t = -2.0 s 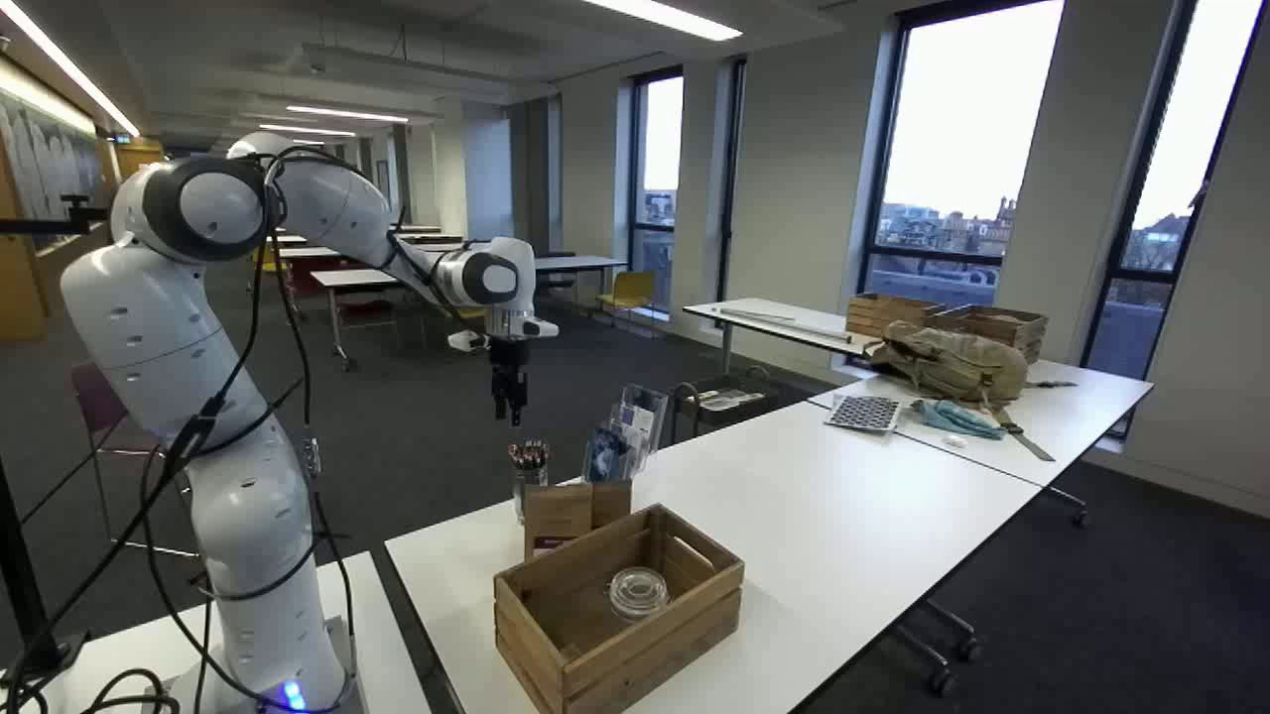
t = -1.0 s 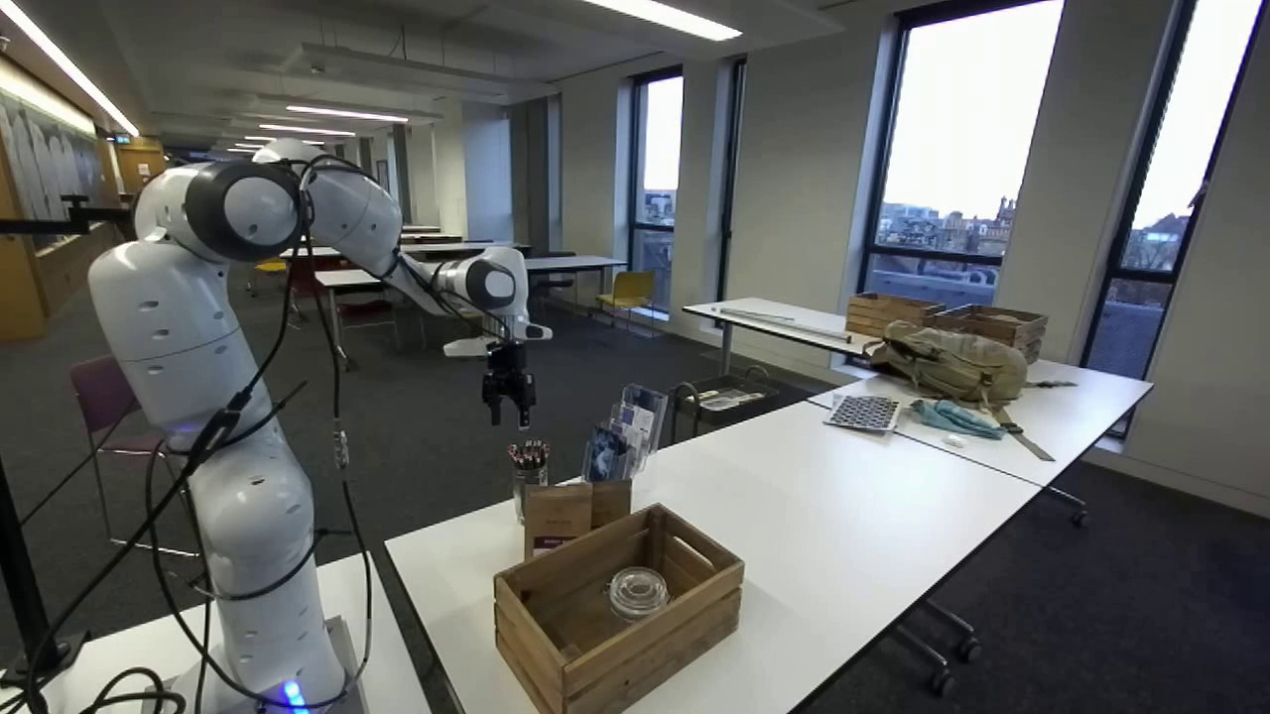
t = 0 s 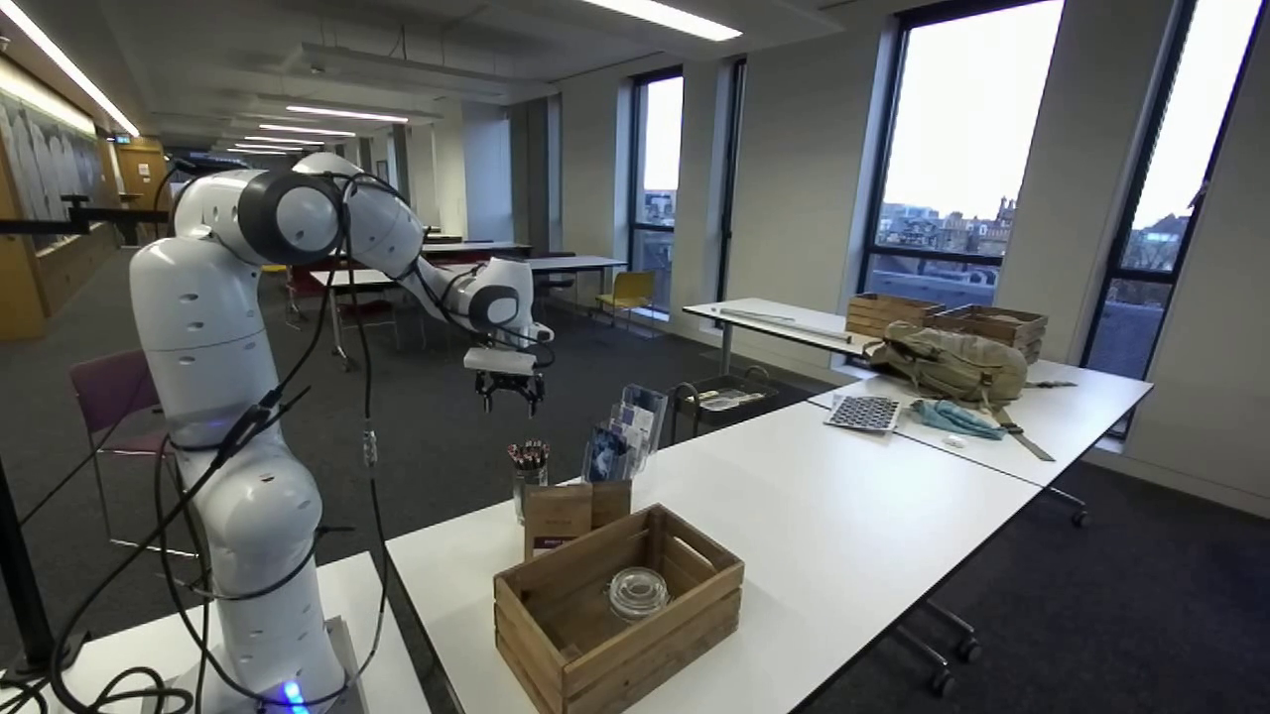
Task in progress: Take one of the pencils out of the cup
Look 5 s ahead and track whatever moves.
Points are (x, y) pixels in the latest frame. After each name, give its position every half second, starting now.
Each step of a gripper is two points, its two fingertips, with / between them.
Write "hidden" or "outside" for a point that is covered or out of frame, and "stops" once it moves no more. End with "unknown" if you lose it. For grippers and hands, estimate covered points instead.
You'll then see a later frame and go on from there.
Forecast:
gripper: (531, 416)/(493, 411) (525, 429)/(487, 423) (524, 431)/(486, 424) (528, 433)/(490, 427) (544, 437)/(510, 427) (548, 445)/(515, 434) (549, 447)/(515, 436) (551, 449)/(518, 437) (551, 455)/(520, 444) (543, 454)/(531, 449) (539, 451)/(537, 450)

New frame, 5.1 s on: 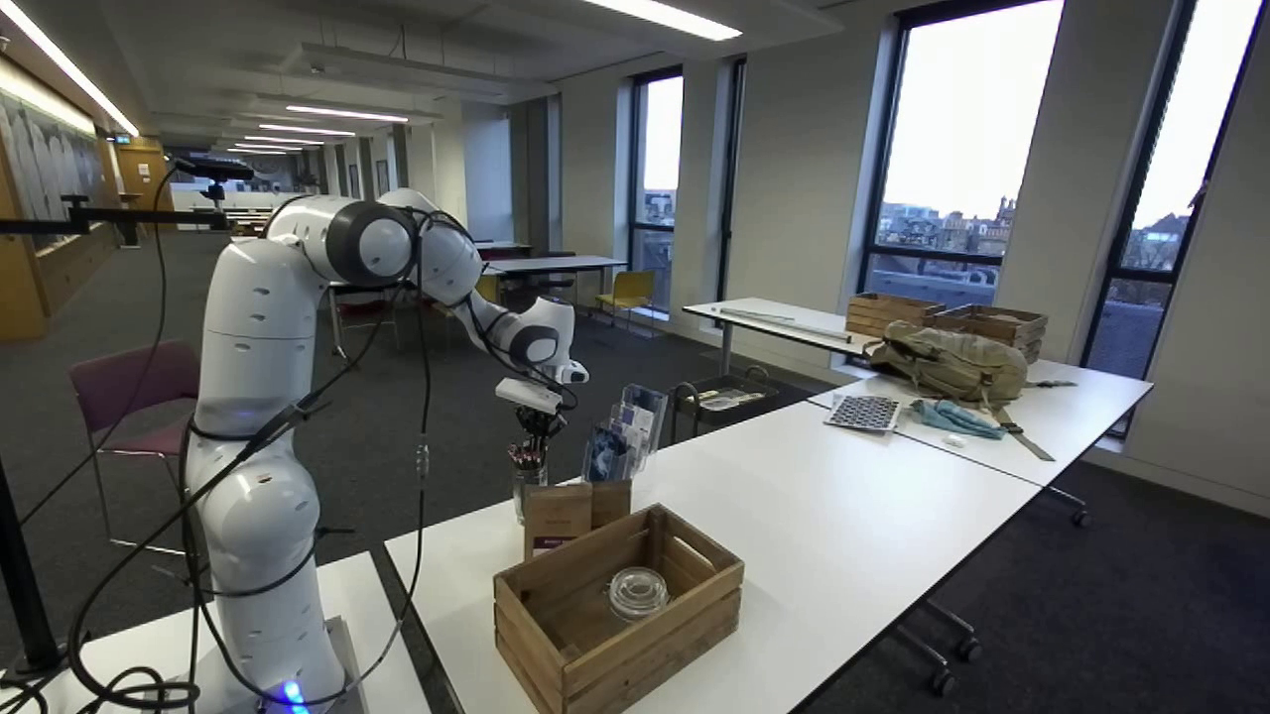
dark pencil: (534, 482) (537, 471) (539, 458) (536, 439) (530, 421) (521, 427) (508, 447) (492, 469) (470, 486) (459, 477) (470, 475)
gripper: (539, 451)/(537, 450) (542, 441)/(540, 441) (543, 428)/(540, 427) (538, 409)/(535, 409) (529, 389)/(527, 389) (525, 375)/(522, 375) (519, 392)/(516, 392) (492, 439)/(489, 439) (484, 454)/(482, 453) (474, 453)/(473, 451) (490, 454)/(488, 451)

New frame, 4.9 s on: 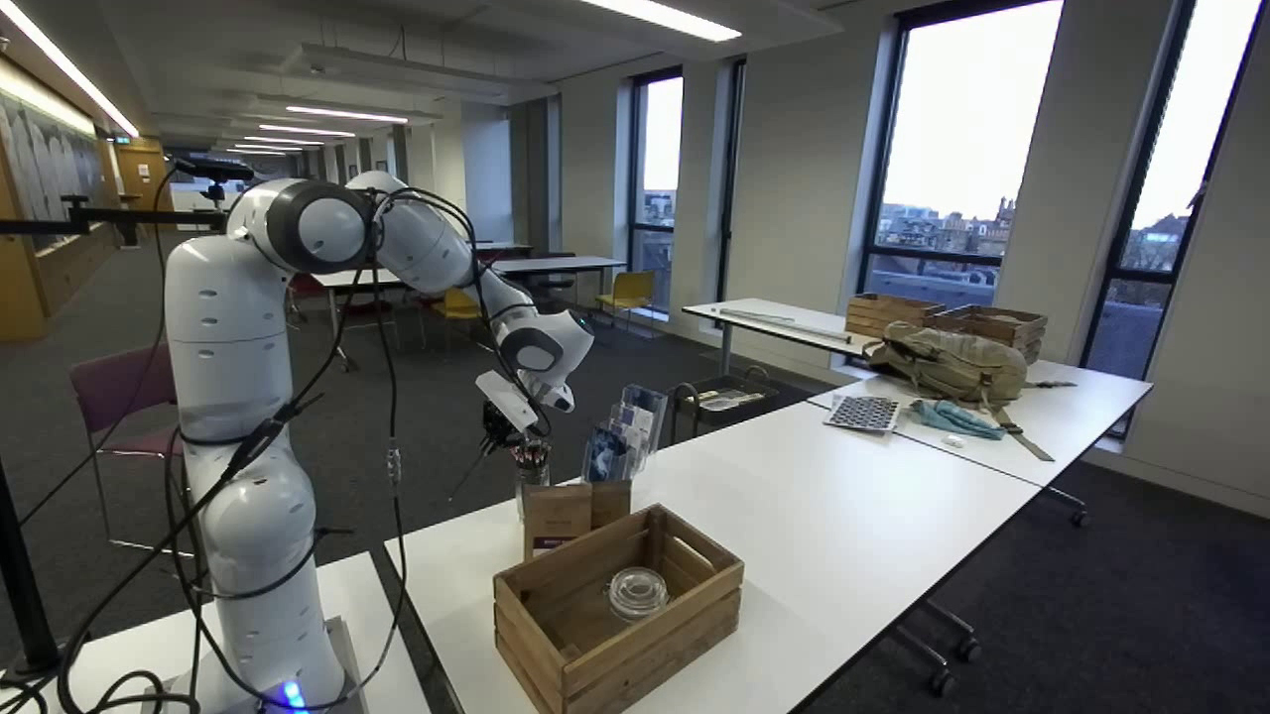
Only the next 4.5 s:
dark pencil: (468, 474) (481, 483) (489, 490) (492, 497) (492, 498) (492, 499) (500, 516) stops
gripper: (486, 453)/(485, 451) (501, 462)/(499, 460) (502, 471)/(500, 469) (504, 477)/(502, 475) (505, 480)/(503, 478) (505, 480)/(503, 478) (513, 486)/(498, 469) (521, 489)/(497, 461) (536, 493)/(510, 472) (548, 473)/(521, 459)

